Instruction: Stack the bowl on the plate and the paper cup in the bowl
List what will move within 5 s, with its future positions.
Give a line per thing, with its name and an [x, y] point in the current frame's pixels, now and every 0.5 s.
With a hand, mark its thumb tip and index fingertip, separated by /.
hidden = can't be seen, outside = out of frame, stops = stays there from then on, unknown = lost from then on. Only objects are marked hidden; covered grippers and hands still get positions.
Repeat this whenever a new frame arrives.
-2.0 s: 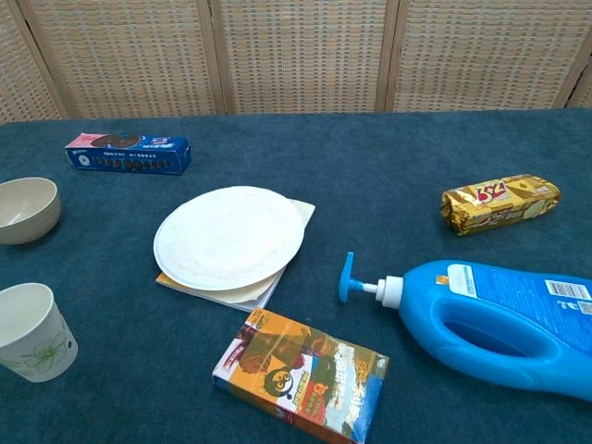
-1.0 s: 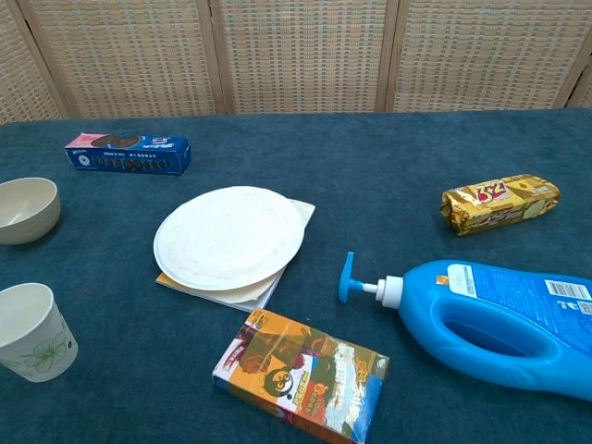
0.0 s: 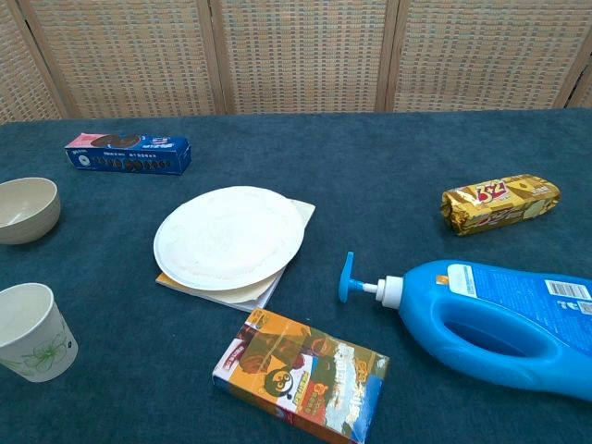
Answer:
beige bowl: [20, 211] [20, 211] [20, 211] [18, 211] [10, 211] [26, 193] [86, 159] [178, 169] [217, 201] [227, 209] [222, 211]
five-fingered robot hand: outside outside outside outside outside outside [49, 166]/[54, 159] [143, 177]/[149, 170] [182, 209]/[187, 202] [193, 218]/[198, 212] [189, 225]/[199, 208]

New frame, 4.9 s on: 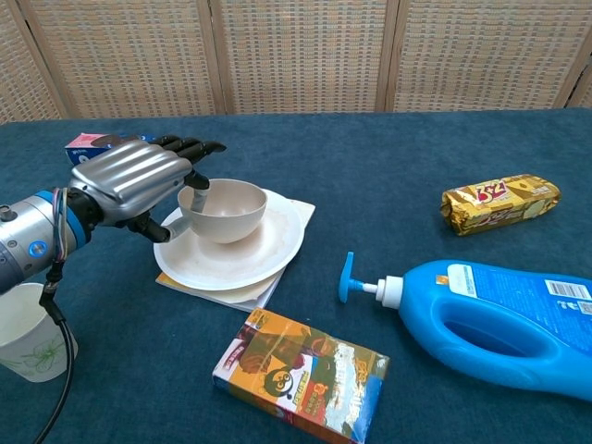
white floral paper cup: [30, 332] [30, 332] [30, 332] [30, 332] [30, 332] [30, 332] [30, 331] [34, 294] [64, 204] [126, 147] [182, 154]
five-fingered robot hand: [190, 221]/[195, 215] [184, 239]/[216, 184] [103, 203]/[142, 127] outside outside outside [0, 346]/[1, 328] [4, 327]/[6, 311] [45, 237]/[43, 223] [113, 173]/[113, 159] [169, 176]/[173, 164]

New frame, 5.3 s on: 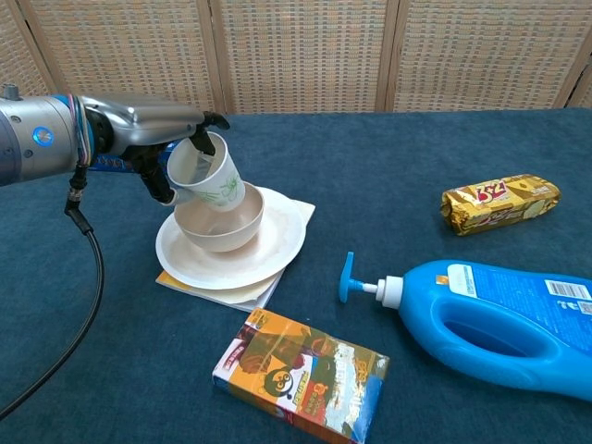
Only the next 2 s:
white floral paper cup: [206, 172] [212, 193] [216, 205] stops
five-fingered robot hand: [193, 193]/[199, 183] [202, 216]/[204, 205] [196, 217]/[213, 188] [169, 179]/[195, 117] [70, 173]/[105, 32]

